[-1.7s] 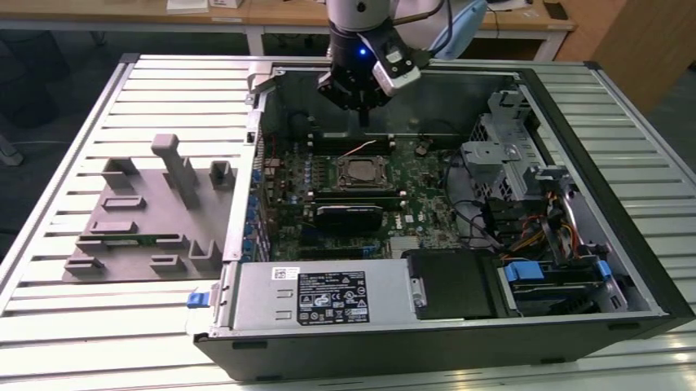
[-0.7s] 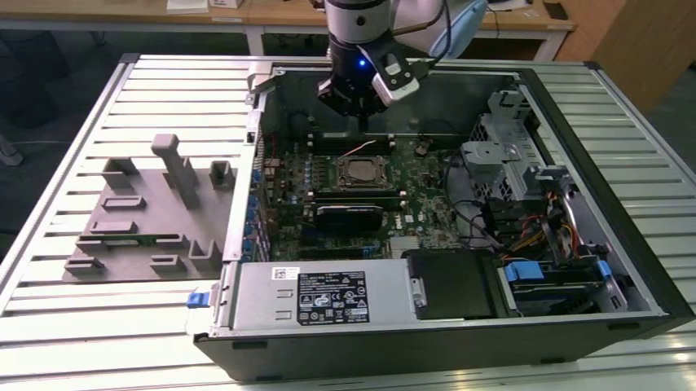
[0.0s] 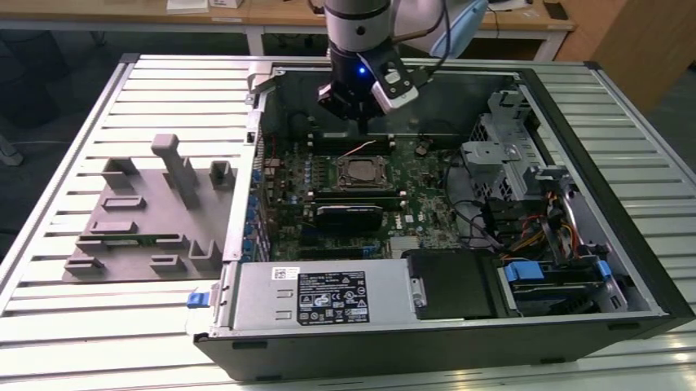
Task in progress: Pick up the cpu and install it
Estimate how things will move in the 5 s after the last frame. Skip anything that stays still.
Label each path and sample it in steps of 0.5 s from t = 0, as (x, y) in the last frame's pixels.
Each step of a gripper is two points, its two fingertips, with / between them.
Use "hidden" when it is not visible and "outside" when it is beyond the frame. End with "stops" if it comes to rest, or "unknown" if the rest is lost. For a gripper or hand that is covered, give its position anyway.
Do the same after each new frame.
gripper: (363, 131)/(363, 131) (363, 135)/(363, 135) (363, 138)/(362, 138) (363, 139)/(362, 139) (363, 142)/(363, 142) stops

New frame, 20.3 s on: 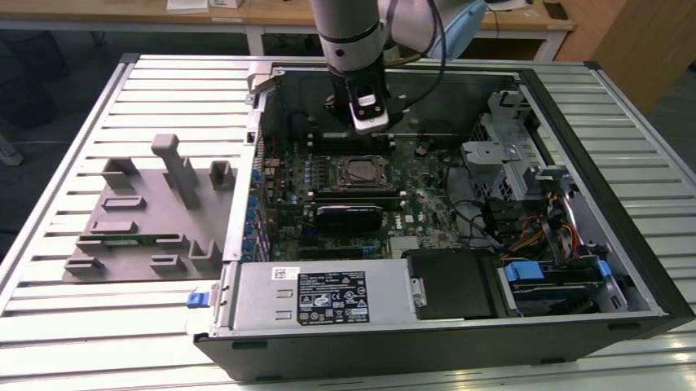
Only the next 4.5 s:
gripper: (371, 142)/(371, 142) (370, 144)/(369, 144) (369, 147)/(368, 147) (369, 150)/(368, 150) (369, 154)/(368, 154) (367, 157)/(367, 157) stops

